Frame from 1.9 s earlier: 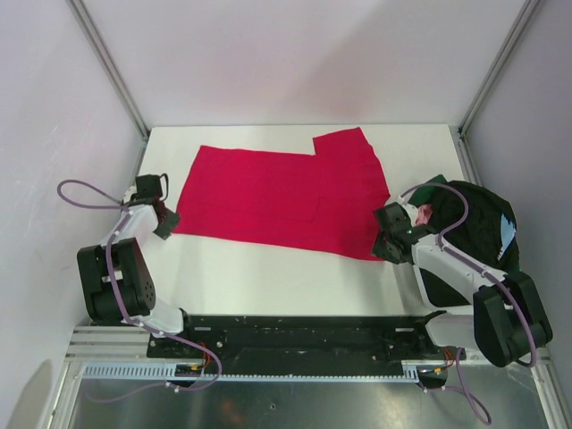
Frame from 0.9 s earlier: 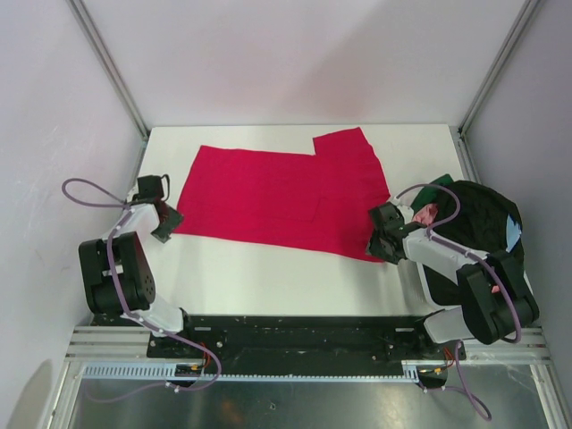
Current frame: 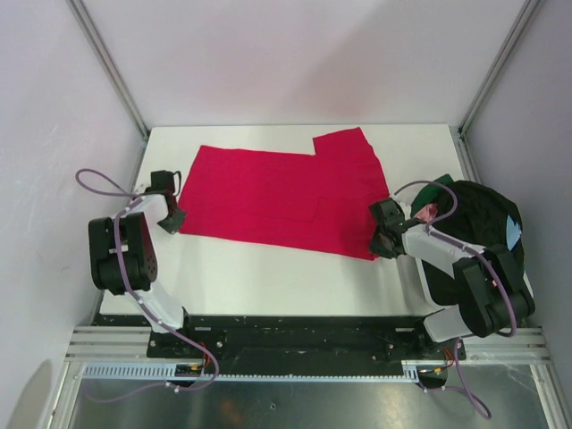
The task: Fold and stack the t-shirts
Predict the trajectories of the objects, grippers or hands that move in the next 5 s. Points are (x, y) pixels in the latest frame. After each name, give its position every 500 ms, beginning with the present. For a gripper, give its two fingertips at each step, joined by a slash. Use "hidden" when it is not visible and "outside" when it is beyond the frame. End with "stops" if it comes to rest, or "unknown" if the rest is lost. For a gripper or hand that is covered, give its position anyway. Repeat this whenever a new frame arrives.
red t-shirt: (291, 197) (283, 206) (277, 222) stops
robot's left gripper: (176, 229)/(177, 229) (164, 241)/(164, 241) (147, 271)/(154, 258) (156, 250)/(178, 228) (195, 221)/(223, 212) (196, 210)/(225, 202) (181, 176)/(200, 164) (173, 170)/(183, 161) (175, 176)/(182, 168) (178, 176)/(180, 173) (179, 175)/(179, 175)
robot's right gripper: (374, 252)/(378, 253) (372, 260)/(372, 260) (366, 274)/(375, 277) (358, 255)/(377, 263) (362, 241)/(381, 251) (364, 213)/(384, 223) (362, 176)/(381, 185) (354, 165)/(372, 171) (353, 168)/(370, 174) (351, 170)/(367, 176) (345, 157)/(361, 163)

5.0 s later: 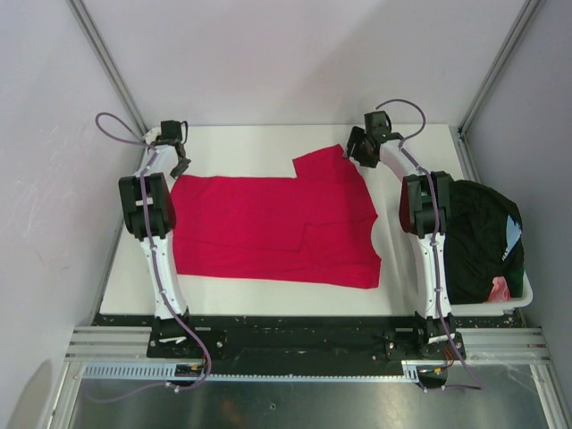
red t-shirt: (275, 225) (275, 225) (275, 225) (275, 225) (276, 222) (274, 218) (270, 223) (269, 231) stops
robot's left gripper: (179, 175)/(179, 175) (179, 175)/(179, 175) (180, 175)/(180, 175) (181, 175)/(181, 175) (178, 168)/(178, 168) (175, 161)/(175, 161) (170, 172)/(170, 172) (164, 188)/(164, 188) (162, 194)/(162, 194) (161, 202)/(161, 202) (157, 202)/(157, 202)
robot's right gripper: (345, 158)/(361, 164) (341, 151)/(355, 157) (339, 155)/(346, 158) (343, 158)/(343, 158) (348, 155)/(348, 155) (354, 143)/(354, 143) (359, 174)/(359, 174) (351, 208)/(351, 208) (355, 206)/(355, 206) (354, 222)/(354, 222) (355, 219)/(355, 219)

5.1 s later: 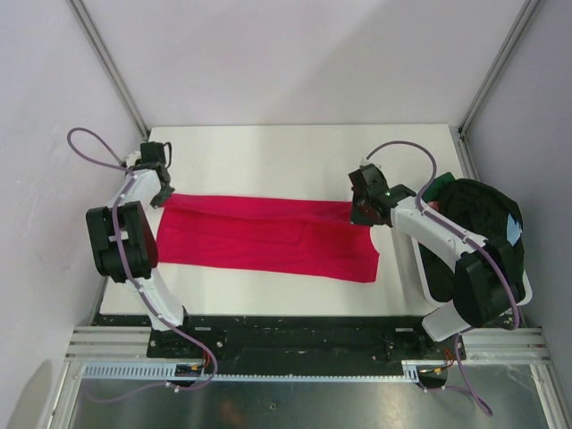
robot's left gripper: (157, 204)/(157, 204) (158, 209)/(158, 209) (154, 219)/(163, 211) (184, 203)/(196, 196) (285, 193)/(299, 192) (312, 206)/(325, 206) (314, 209)/(326, 209) (317, 208)/(329, 209) (320, 212)/(331, 213) (316, 212)/(326, 213) (317, 216)/(325, 217)
robot's right gripper: (356, 221)/(356, 221) (357, 230)/(357, 230) (356, 231)/(356, 231) (348, 219)/(361, 221) (356, 220)/(368, 223) (362, 235)/(373, 238) (361, 233)/(371, 236) (361, 233)/(370, 236) (361, 235)/(370, 238) (364, 236)/(365, 237) (364, 235)/(364, 235)

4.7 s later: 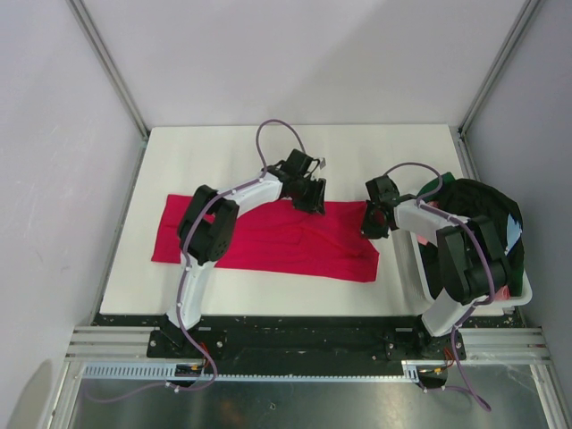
robot's left gripper: (315, 213)/(325, 215) (320, 217)/(323, 218) (323, 218)/(323, 218) (321, 221)/(321, 221) (320, 223)/(320, 223) (316, 235)/(316, 235) (315, 233)/(315, 233) (313, 238)/(313, 238) (309, 240)/(314, 242) stops
robot's right gripper: (364, 236)/(364, 236) (363, 235)/(364, 236) (360, 236)/(367, 238) (363, 237)/(363, 237) (363, 238)/(363, 238) (358, 245)/(358, 245) (359, 246)/(359, 246) (355, 249)/(355, 249) (355, 252)/(357, 253) (360, 254)/(368, 255) (355, 255)/(361, 256)

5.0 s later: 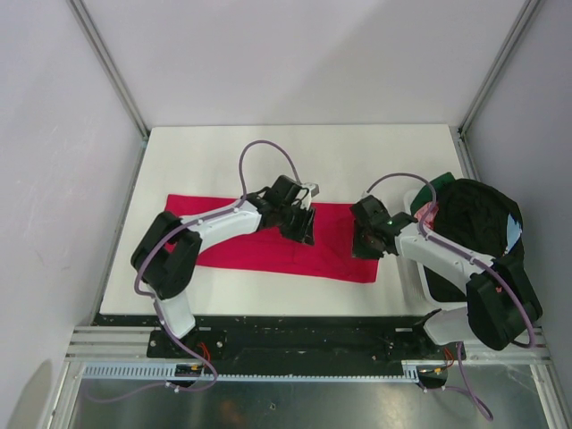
red t-shirt: (267, 237) (267, 237) (267, 237) (267, 237) (267, 237) (267, 237) (267, 237) (267, 237) (267, 237) (266, 234) (265, 212)
robot's left gripper: (307, 242)/(314, 244) (303, 254)/(309, 256) (302, 254)/(308, 256) (302, 254)/(308, 256) (302, 254)/(308, 256) (302, 254)/(308, 256) (304, 244)/(311, 246) (293, 231)/(301, 233) (287, 233)/(295, 235) (282, 229)/(290, 231) (271, 230)/(280, 231)
robot's right gripper: (354, 256)/(361, 257) (361, 269)/(367, 270) (362, 252)/(368, 253) (366, 228)/(374, 231) (365, 227)/(370, 228) (369, 217)/(369, 217) (360, 217)/(374, 221) (357, 273)/(373, 278) (354, 270)/(370, 278) (366, 262)/(370, 265) (362, 179)/(366, 181)

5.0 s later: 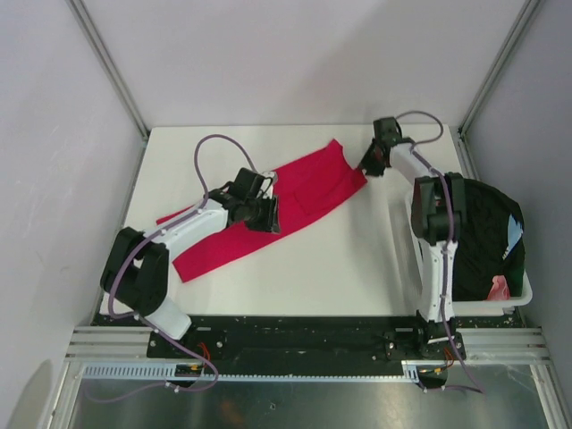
red t-shirt: (265, 209) (266, 207) (266, 207) (268, 207) (287, 199) (297, 200) (311, 205) (323, 211) stops
robot's left gripper: (270, 230)/(279, 231) (254, 230)/(263, 231) (242, 233)/(251, 235) (242, 231)/(251, 233) (247, 234)/(256, 236) (259, 252)/(266, 254) (297, 265)/(304, 268) (315, 283)/(323, 286) (265, 266)/(277, 266) (248, 262)/(260, 261) (244, 265)/(256, 263)
robot's right gripper: (361, 171)/(366, 174) (361, 170)/(374, 176) (352, 191)/(365, 197) (359, 191)/(360, 191) (375, 162)/(375, 162) (373, 157)/(384, 163) (373, 146)/(389, 154) (359, 223)/(375, 230) (329, 282)/(341, 286) (324, 293)/(333, 296) (319, 295)/(327, 298)

